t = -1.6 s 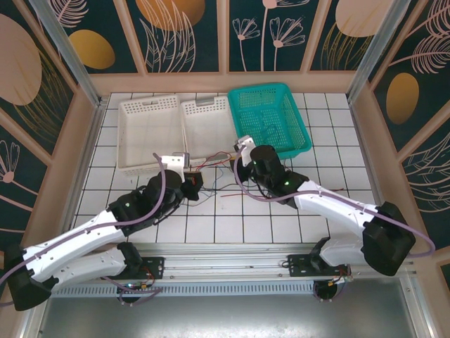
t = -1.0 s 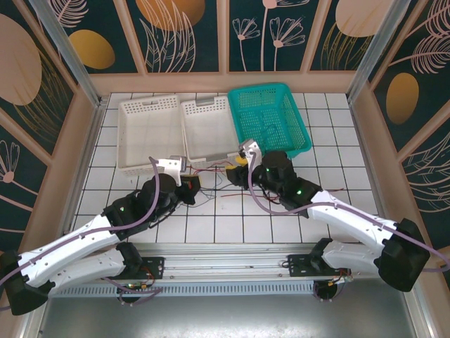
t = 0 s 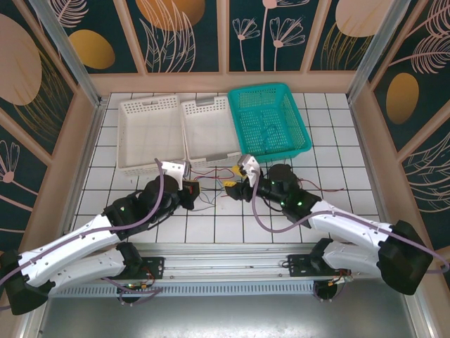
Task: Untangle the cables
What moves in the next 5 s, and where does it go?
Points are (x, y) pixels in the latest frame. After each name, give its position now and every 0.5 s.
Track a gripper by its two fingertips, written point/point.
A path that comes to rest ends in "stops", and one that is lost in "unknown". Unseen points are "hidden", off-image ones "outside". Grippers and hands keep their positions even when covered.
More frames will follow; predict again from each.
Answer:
short red cable: (211, 173) (210, 173) (209, 173) (219, 159) (217, 162) (217, 168) (218, 171) (219, 174) (219, 174) (219, 177) (212, 176)
thin black cable: (209, 189) (209, 189) (209, 189) (224, 183) (216, 189) (221, 193) (224, 193) (222, 196) (224, 194) (225, 195) (221, 196)
blue cable: (210, 186) (210, 185) (210, 184) (218, 179) (218, 185) stops
robot's left gripper: (198, 183)/(198, 183) (200, 184)/(200, 184) (197, 184)/(199, 184) (191, 184)/(205, 188) (192, 185)/(210, 192) (202, 186)/(218, 195) (201, 187)/(210, 194) (205, 191)/(210, 195) (204, 191)/(210, 195) (210, 196)/(210, 196) (201, 188)/(201, 188)
robot's right gripper: (224, 182)/(232, 170) (220, 185)/(227, 174) (224, 172)/(224, 171) (230, 159)/(230, 159) (223, 162)/(223, 162) (219, 170)/(219, 170) (221, 174)/(221, 173) (221, 175)/(221, 175) (223, 174)/(223, 174) (223, 175)/(223, 175) (230, 175)/(231, 173)

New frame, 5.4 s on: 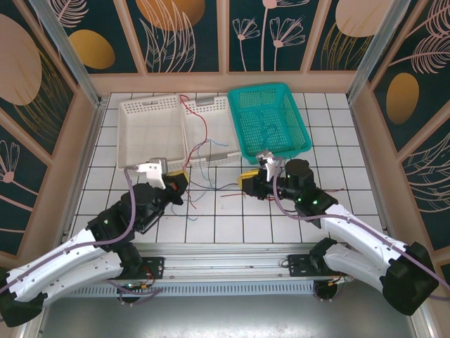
short red cable: (196, 146) (203, 147) (210, 150) (215, 154) (215, 154) (211, 153) (204, 158) (203, 165) (201, 171) (200, 171) (178, 163)
thin black cable: (204, 176) (207, 175) (209, 179) (211, 187) (211, 186) (212, 184) (224, 175) (249, 157) (277, 142) (315, 130) (290, 111)
blue cable: (198, 181) (196, 187) (195, 192) (195, 194) (195, 194) (194, 194) (191, 195) (191, 197) (191, 198) (188, 199) (182, 198)
robot's left gripper: (186, 172)/(186, 172) (191, 171)/(191, 171) (200, 174)/(200, 174) (204, 176)/(204, 176) (205, 176)/(205, 176) (204, 175)/(204, 175) (191, 181)/(191, 181) (183, 189)/(183, 189) (183, 194)/(183, 194) (176, 193)/(176, 193) (160, 185)/(160, 185)
robot's right gripper: (238, 180)/(242, 176) (232, 183)/(238, 175) (215, 186)/(220, 176) (209, 181)/(215, 171) (205, 189)/(207, 182) (204, 189)/(204, 189) (238, 175)/(238, 175) (274, 154)/(274, 154) (316, 133)/(316, 133) (362, 111)/(362, 111) (287, 83)/(287, 83)

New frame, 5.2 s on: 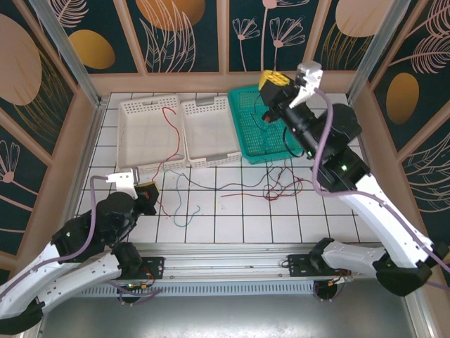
short red cable: (165, 158) (164, 158) (164, 158) (163, 158) (167, 157) (175, 157) (180, 156) (184, 155) (183, 149) (173, 136) (162, 123)
thin black cable: (264, 102) (244, 110) (225, 118) (210, 127) (204, 135) (205, 139) (206, 139) stops
blue cable: (179, 197) (178, 196) (178, 194) (177, 193) (178, 193) (180, 194) (183, 193) (185, 193) (205, 184) (249, 161) (293, 138)
robot's left gripper: (155, 183)/(155, 183) (153, 182)/(153, 182) (153, 182)/(153, 182) (154, 182)/(154, 182) (155, 182)/(155, 182) (169, 182)/(169, 182) (180, 180)/(180, 180) (183, 182)/(183, 182) (175, 181)/(175, 181) (157, 172)/(157, 172) (151, 150)/(151, 150)
robot's right gripper: (265, 74)/(265, 74) (233, 63)/(233, 63) (215, 85)/(215, 85) (208, 100)/(208, 100) (202, 125)/(211, 123) (207, 167)/(214, 156) (188, 189)/(193, 174) (177, 174)/(183, 163) (198, 163)/(198, 163) (258, 137)/(258, 137) (283, 96)/(283, 96)

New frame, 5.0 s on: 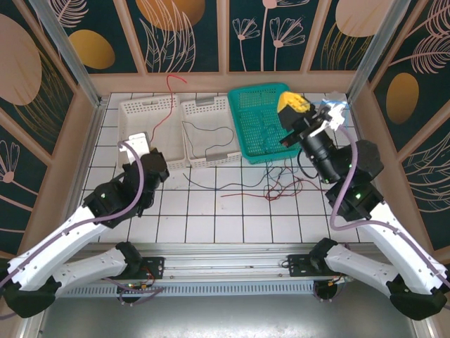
short red cable: (162, 123) (161, 119) (160, 115) (158, 111) (165, 120) (165, 128) (163, 132) stops
blue cable: (293, 138) (294, 112) (296, 86) (297, 60) (288, 86) (285, 97) (283, 108) (283, 113) (285, 116) stops
robot's left gripper: (151, 150)/(151, 150) (132, 124)/(132, 124) (137, 132)/(137, 132) (145, 137)/(145, 137) (153, 145)/(153, 145) (156, 147)/(156, 147) (157, 156)/(163, 153) (150, 139)/(168, 130) (149, 123)/(169, 114) (151, 122)/(170, 114) (150, 126)/(167, 119)
robot's right gripper: (283, 95)/(283, 95) (281, 43)/(281, 43) (286, 37)/(287, 37) (282, 49)/(282, 49) (277, 75)/(277, 75) (275, 87)/(275, 87) (274, 95)/(274, 95) (269, 101)/(277, 101) (263, 102)/(279, 104) (271, 113)/(290, 114) (265, 135)/(285, 132)

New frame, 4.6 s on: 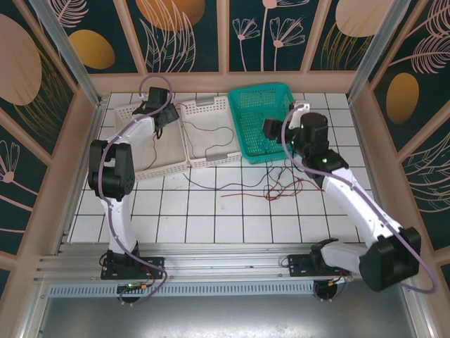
short red cable: (160, 134) (160, 134) (159, 133) (156, 132) (153, 130) (152, 134) (155, 143) (157, 138) (159, 129) stops
robot's left gripper: (150, 122)/(169, 113) (150, 126)/(167, 119) (148, 132)/(162, 126) (153, 129)/(155, 128) (150, 130)/(150, 130) (143, 130)/(143, 130) (150, 149)/(150, 149) (154, 147)/(154, 147) (155, 136)/(155, 136) (153, 137)/(159, 133) (140, 116)/(157, 107)
robot's right gripper: (268, 120)/(287, 120) (265, 136)/(284, 133) (261, 139)/(279, 135) (254, 141)/(273, 136) (253, 141)/(271, 136) (251, 140)/(270, 135) (251, 145)/(270, 139) (251, 146)/(270, 140) (252, 147)/(271, 142) (252, 148)/(270, 143) (264, 126)/(284, 125)

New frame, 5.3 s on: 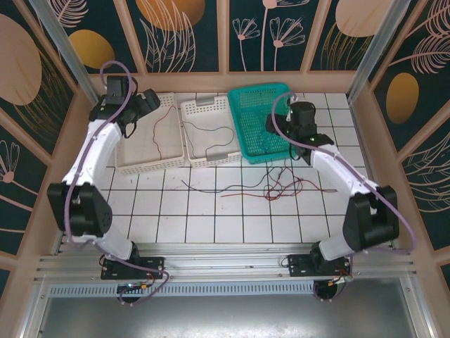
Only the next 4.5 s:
blue cable: (288, 118) (288, 118) (288, 118) (288, 118) (289, 116) (286, 115) (274, 121) (266, 127) stops
robot's left gripper: (130, 113)/(152, 100) (129, 131)/(150, 119) (128, 128)/(149, 115) (128, 128)/(150, 115) (129, 128)/(150, 116) (130, 128)/(151, 116) (130, 127)/(151, 115) (131, 127)/(152, 116) (132, 127)/(153, 116) (135, 127)/(156, 116)
robot's right gripper: (272, 119)/(292, 121) (299, 106)/(315, 113) (301, 106)/(312, 117) (303, 97)/(308, 107) (304, 92)/(305, 93) (298, 92)/(298, 92) (268, 101)/(268, 101) (261, 112)/(268, 116) (270, 103)/(282, 107) (281, 151)/(295, 155)

